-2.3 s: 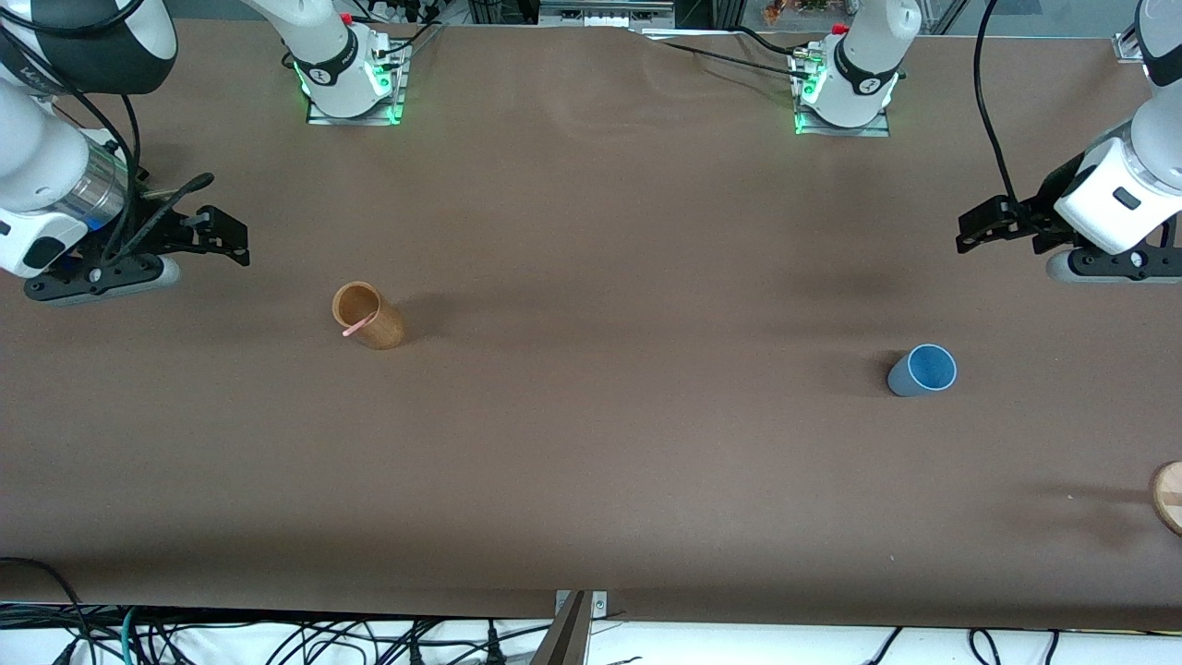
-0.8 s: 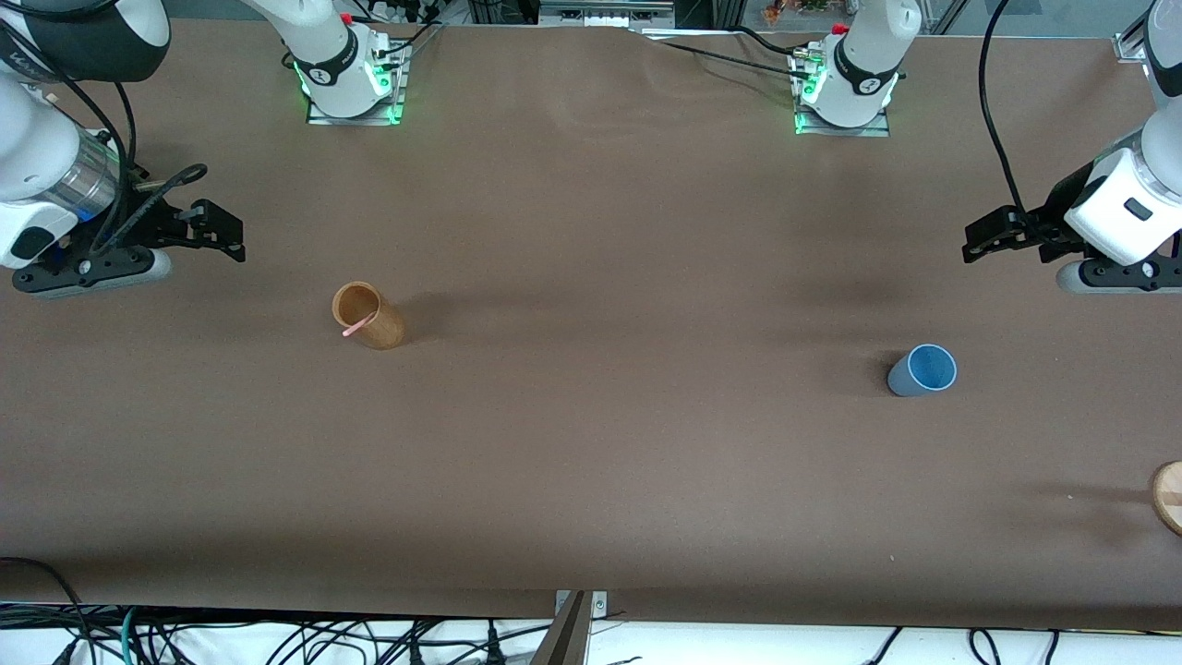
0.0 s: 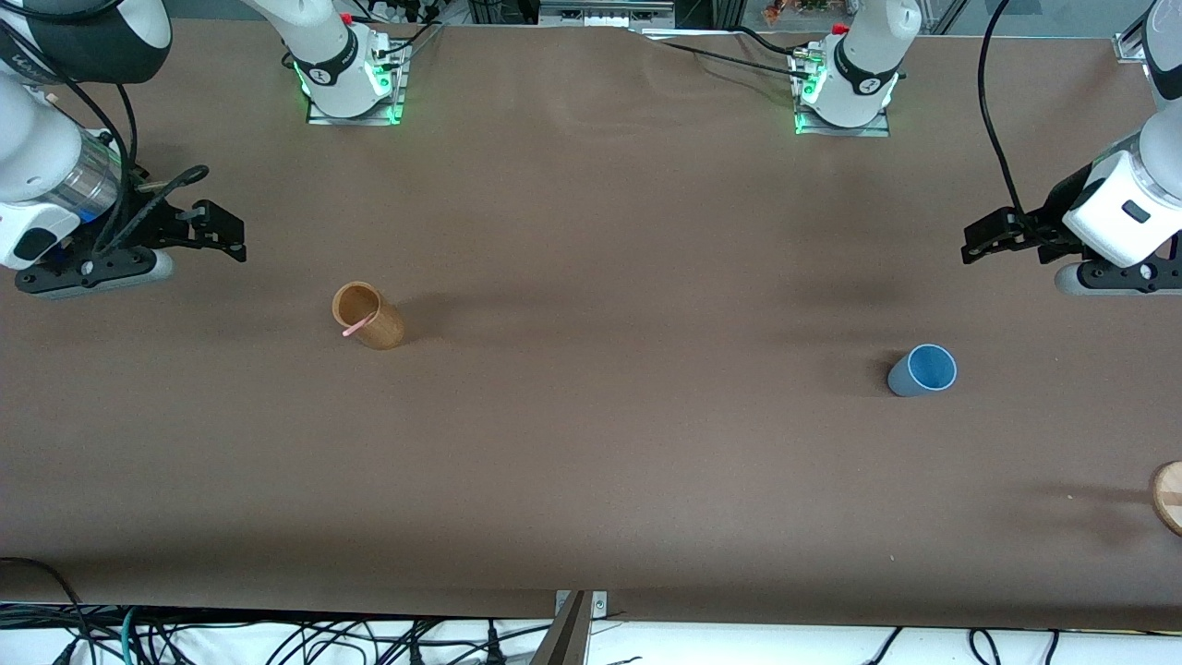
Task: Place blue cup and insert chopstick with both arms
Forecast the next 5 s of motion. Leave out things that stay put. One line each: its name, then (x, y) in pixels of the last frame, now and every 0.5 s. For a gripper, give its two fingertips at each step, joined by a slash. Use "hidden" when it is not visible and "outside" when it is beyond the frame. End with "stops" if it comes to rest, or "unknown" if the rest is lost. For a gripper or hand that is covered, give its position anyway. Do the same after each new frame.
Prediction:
robot's left gripper: (966, 256)/(1036, 256) (965, 257)/(1035, 257) (963, 258)/(1033, 258) (958, 260)/(1027, 261) (953, 263)/(1022, 264) (950, 276)/(1017, 276) (919, 327)/(980, 327) (900, 347)/(956, 347) (884, 358)/(937, 359) (877, 363)/(927, 364) (886, 364)/(906, 365)
robot's right gripper: (171, 269)/(241, 256) (171, 269)/(241, 256) (171, 270)/(241, 257) (171, 270)/(241, 257) (171, 270)/(242, 257) (171, 270)/(241, 258) (213, 295)/(280, 280) (281, 343)/(341, 328) (310, 361)/(364, 346) (328, 348)/(382, 336) (334, 336)/(376, 326)

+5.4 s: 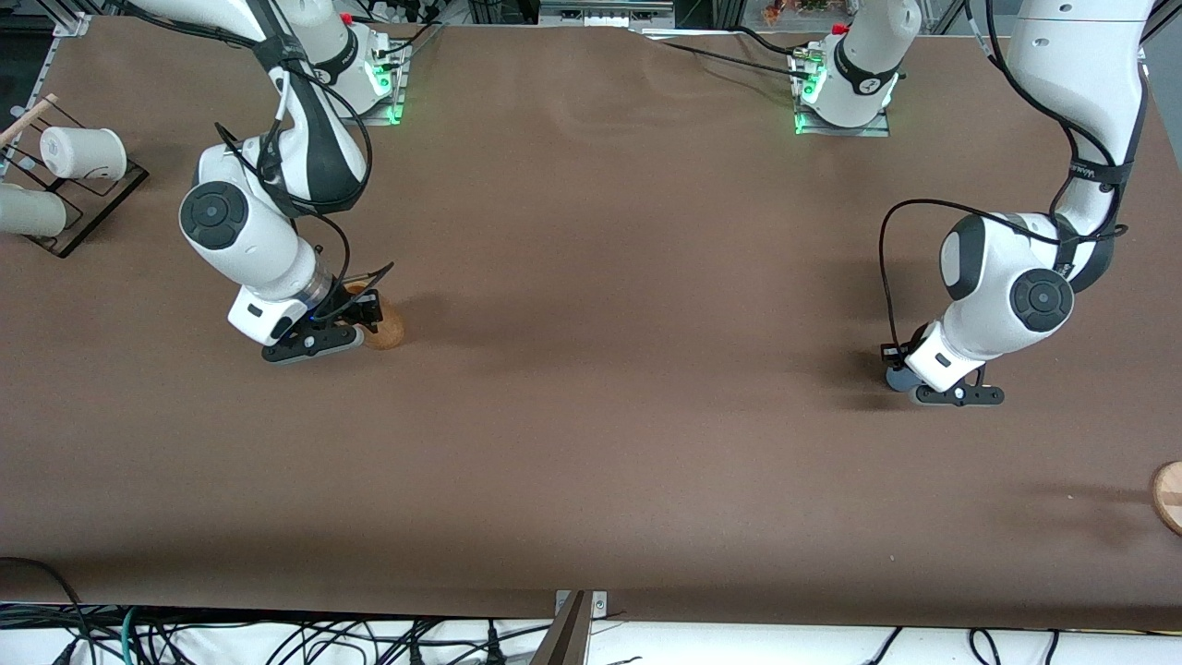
blue cup: (918, 371) hidden hidden hidden (634, 330) (634, 325) stops
pink chopstick: hidden hidden hidden hidden (337, 291) (425, 297) (512, 303) (595, 311) (629, 312) stops
robot's left gripper: (895, 365)/(898, 365) (817, 366)/(820, 366) (674, 326)/(677, 326) (617, 314)/(620, 314) (605, 317)/(634, 316) (581, 320)/(630, 314) (665, 334)/(723, 325) (818, 338)/(882, 335) (957, 295)/(1027, 297) (1011, 261)/(1083, 263) (1003, 246)/(1074, 248)
robot's right gripper: (340, 335)/(372, 328) (355, 332)/(360, 331) (338, 326)/(343, 325) (290, 302)/(296, 301) (298, 305)/(304, 303) (365, 299)/(371, 298) (491, 310)/(497, 310) (580, 314)/(585, 315) (612, 315)/(616, 316) (611, 315)/(616, 316) (564, 308)/(603, 317)

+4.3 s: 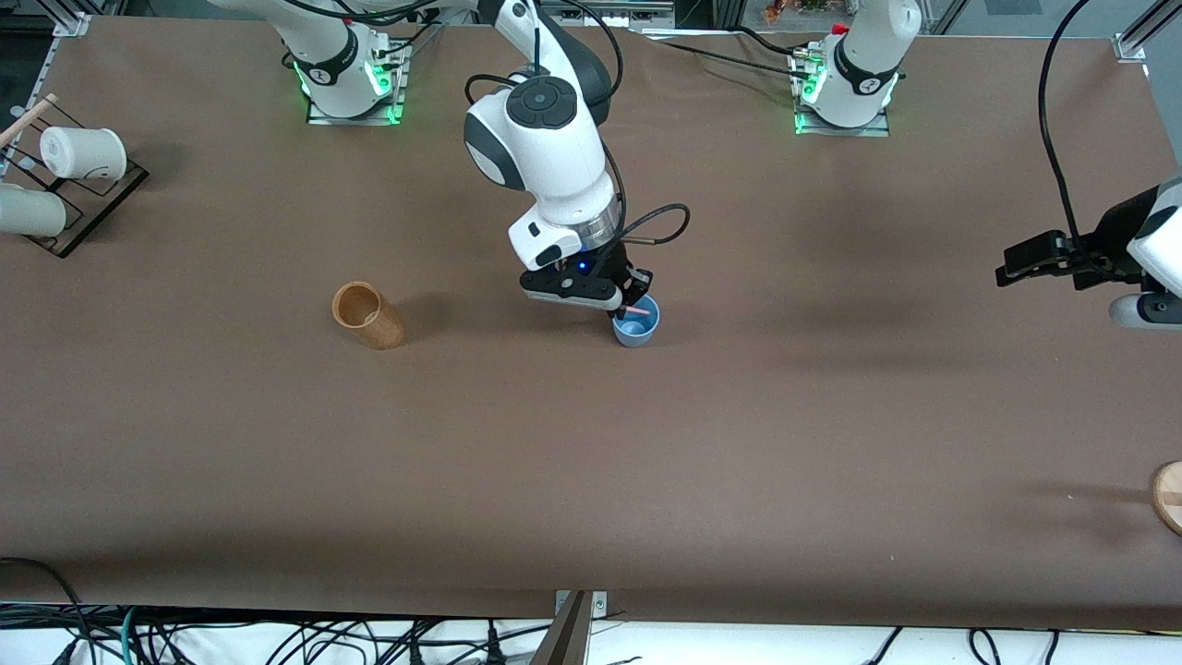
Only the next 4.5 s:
robot's left gripper: (1001, 277)/(1072, 281) (1007, 246)/(1079, 248) stops
robot's right gripper: (615, 313)/(620, 313) (578, 314)/(601, 319) (553, 301)/(610, 314) (450, 321)/(515, 328) (296, 310)/(367, 306) (201, 268)/(271, 262) (185, 202)/(257, 194) (186, 209)/(259, 201) stops

